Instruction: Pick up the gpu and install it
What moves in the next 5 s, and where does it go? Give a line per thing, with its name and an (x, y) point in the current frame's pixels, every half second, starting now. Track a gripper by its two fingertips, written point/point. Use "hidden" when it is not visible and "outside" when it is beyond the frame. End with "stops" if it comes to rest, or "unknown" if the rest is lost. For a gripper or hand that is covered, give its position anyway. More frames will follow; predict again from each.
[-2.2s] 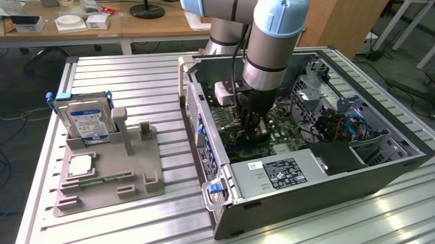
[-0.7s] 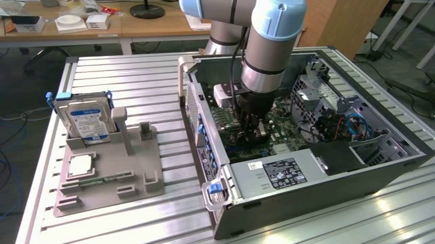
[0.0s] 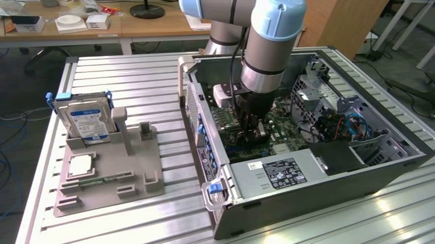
gripper: (242, 140)/(245, 145) (242, 136)/(246, 144) (243, 133)/(247, 141) (245, 130)/(248, 138) (246, 127)/(250, 135) (248, 127)/(250, 131) (249, 129)/(249, 129) (249, 129)/(249, 129) (249, 129)/(249, 129) (249, 129)/(249, 129) (244, 130)/(244, 130)

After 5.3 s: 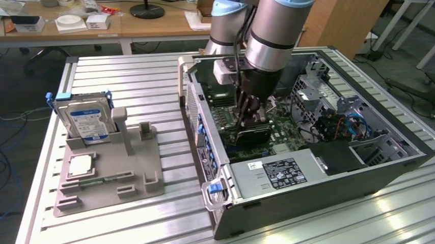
gripper: (240, 131)/(240, 131) (234, 131)/(234, 132) (228, 132)/(228, 132) (225, 129)/(225, 129) (224, 127)/(224, 127) (219, 126)/(219, 126) (216, 125)/(216, 125) stops

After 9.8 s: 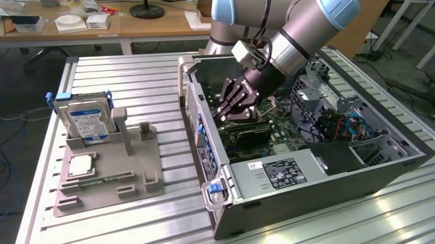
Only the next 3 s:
gripper: (215, 127)/(215, 127) (214, 129)/(214, 129) (215, 129)/(215, 129) (219, 130)/(219, 130) (222, 131)/(222, 131) (225, 132)/(225, 132) (230, 132)/(230, 132)

